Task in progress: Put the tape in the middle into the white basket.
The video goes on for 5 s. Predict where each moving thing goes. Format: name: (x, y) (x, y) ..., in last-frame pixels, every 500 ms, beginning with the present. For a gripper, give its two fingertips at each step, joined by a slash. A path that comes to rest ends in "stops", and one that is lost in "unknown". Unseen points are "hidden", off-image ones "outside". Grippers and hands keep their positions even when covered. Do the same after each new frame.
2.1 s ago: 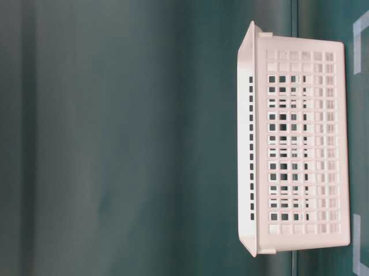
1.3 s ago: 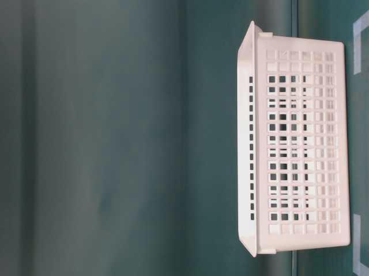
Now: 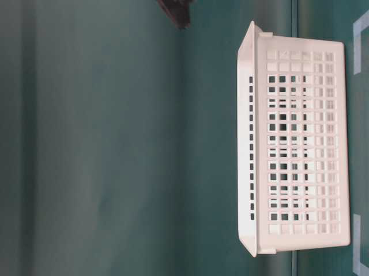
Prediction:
robot's right gripper: outside/(193, 29) (233, 48)/(229, 67) (266, 74)/(257, 87) (304, 99)/(288, 108) (340, 110)/(320, 113) outside/(343, 129) outside outside outside outside outside

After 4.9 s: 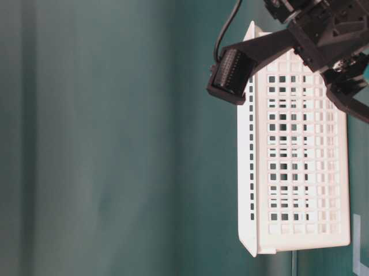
teal tape roll: hidden hidden hidden hidden (320, 139) (263, 134) (232, 132) (226, 131) (218, 121) (218, 121) (222, 127)
robot's right gripper: outside outside outside outside (331, 160)/(321, 150) (244, 153)/(247, 144) (224, 151)/(229, 143) (219, 150)/(222, 139) (212, 137)/(213, 123) (211, 138)/(213, 122) (215, 148)/(216, 131)

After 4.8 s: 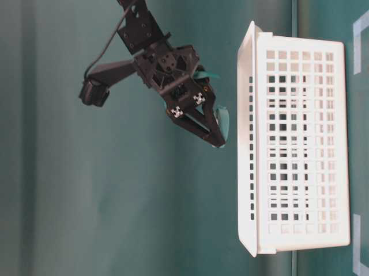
teal tape roll: (221, 126) (223, 128) (274, 125) (324, 123) stops
robot's right gripper: (214, 146)/(216, 129) (217, 145)/(217, 128) (218, 144)/(219, 127) (217, 149)/(216, 125) (219, 152)/(217, 132) (235, 142)/(231, 133) (241, 116)/(233, 118) (222, 51)/(218, 67) outside/(198, 8) outside outside

